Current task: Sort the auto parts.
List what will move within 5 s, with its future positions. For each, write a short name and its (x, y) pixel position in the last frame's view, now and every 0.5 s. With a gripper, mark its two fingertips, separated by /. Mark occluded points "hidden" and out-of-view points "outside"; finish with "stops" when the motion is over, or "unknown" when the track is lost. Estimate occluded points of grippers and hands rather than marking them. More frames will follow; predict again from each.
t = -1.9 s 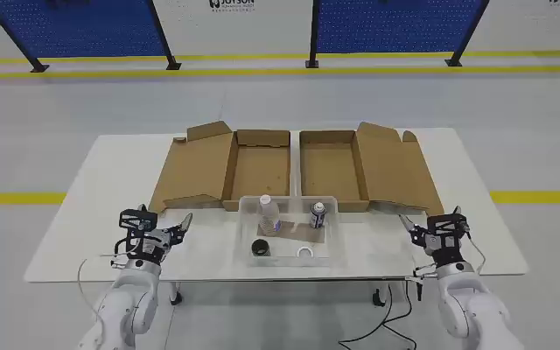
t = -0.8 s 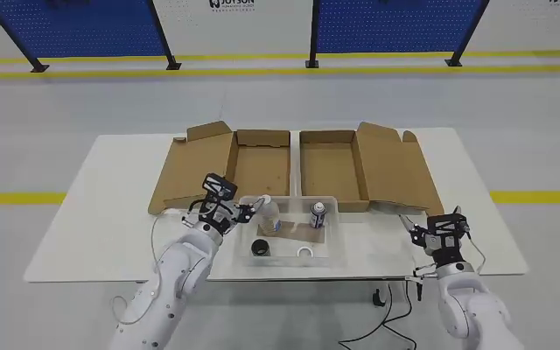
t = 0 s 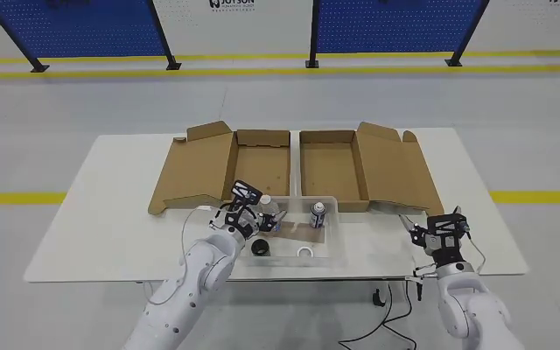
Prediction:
clear plastic bottle: (270, 215) (270, 214) (270, 214) (270, 212) (271, 207) (272, 205) (275, 205) (271, 210) (266, 222) (262, 221) (262, 194)
robot's left gripper: (246, 190)/(286, 213) (250, 195)/(290, 219) (252, 199)/(290, 223) (250, 200)/(286, 217) (254, 201)/(285, 214) (260, 203)/(280, 212) (266, 203)/(286, 214) (264, 201)/(283, 215) (256, 216)/(275, 232) (254, 214)/(274, 230) (250, 182)/(271, 196)

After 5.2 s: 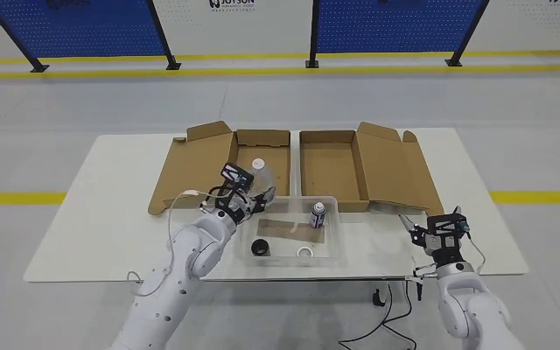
clear plastic bottle: (263, 181) (264, 171) (264, 160) (263, 163) (261, 168) (259, 172) stops
robot's left gripper: (252, 175)/(274, 189) (251, 162)/(273, 170) (250, 157)/(272, 165) (250, 159)/(271, 167) (247, 162)/(272, 171) (243, 156)/(282, 170) (238, 149)/(280, 163) (227, 150)/(273, 168) (246, 189)/(281, 224) (254, 208)/(272, 245) (257, 220)/(265, 242)

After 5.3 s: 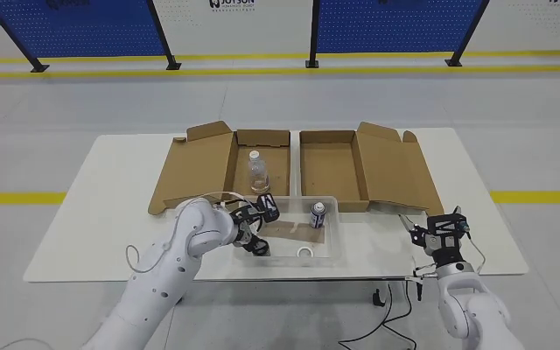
black cylindrical part: (260, 248) (258, 248) (257, 248) (261, 246) (271, 238) (276, 242) (276, 242) (275, 235) (266, 198) (252, 179) (237, 174)
robot's left gripper: (252, 218)/(264, 248) (251, 227)/(259, 248) (254, 234)/(259, 249) (258, 238)/(258, 239) (266, 229)/(267, 230) (270, 234)/(271, 235) (270, 235)/(271, 237) (269, 228)/(270, 229) (259, 191)/(260, 192) (244, 174)/(245, 175) (225, 170)/(227, 170)

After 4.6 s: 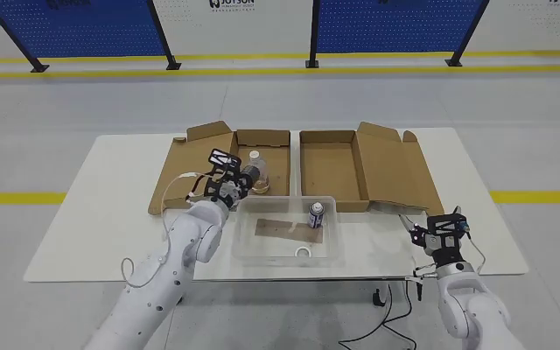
black cylindrical part: (249, 176) (234, 174) (234, 175) (237, 181) stops
robot's left gripper: (240, 173)/(242, 173) (224, 170)/(225, 170) (227, 172)/(228, 172) (231, 178)/(232, 179) (234, 180)/(235, 180) (236, 180)/(237, 181) (228, 174)/(244, 182) (242, 172)/(267, 184) (282, 206)/(302, 222) (292, 211)/(312, 230) (296, 208)/(317, 228)

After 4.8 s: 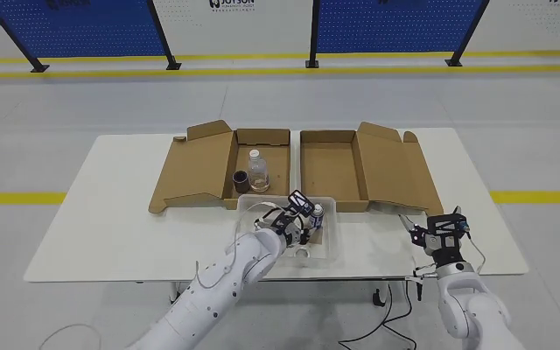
blue and white spray can: (316, 217) (316, 217) (316, 217) (316, 217) (316, 217) (316, 217) (314, 216) (315, 217) (314, 216) (306, 214) (291, 213)
robot's left gripper: (295, 210)/(316, 231) (297, 207)/(321, 229) (301, 207)/(328, 230) (300, 203)/(329, 224) (304, 204)/(328, 222) (303, 204)/(327, 221) (306, 206)/(323, 218) (307, 208)/(322, 219) (309, 209)/(324, 221) (301, 203)/(316, 215) (283, 204)/(299, 216)

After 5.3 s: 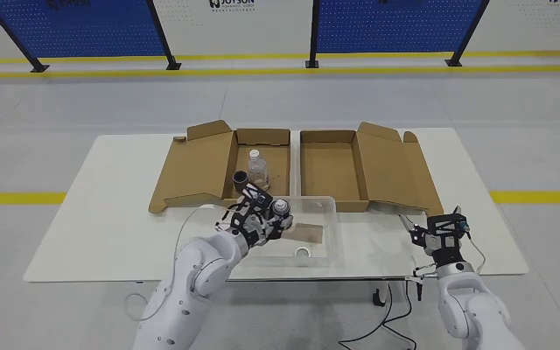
blue and white spray can: (282, 214) (279, 217) (283, 213) (291, 196) (290, 183) (282, 175) (278, 175) (275, 178) (276, 179) (273, 185) (273, 185)
robot's left gripper: (275, 205)/(292, 217) (272, 208)/(288, 220) (276, 205)/(292, 217) (283, 187)/(300, 199) (287, 167)/(305, 177) (274, 165)/(291, 173) (268, 168)/(284, 174) (266, 173)/(283, 179) (268, 174)/(284, 179) (267, 175)/(285, 182) (268, 172)/(293, 181)

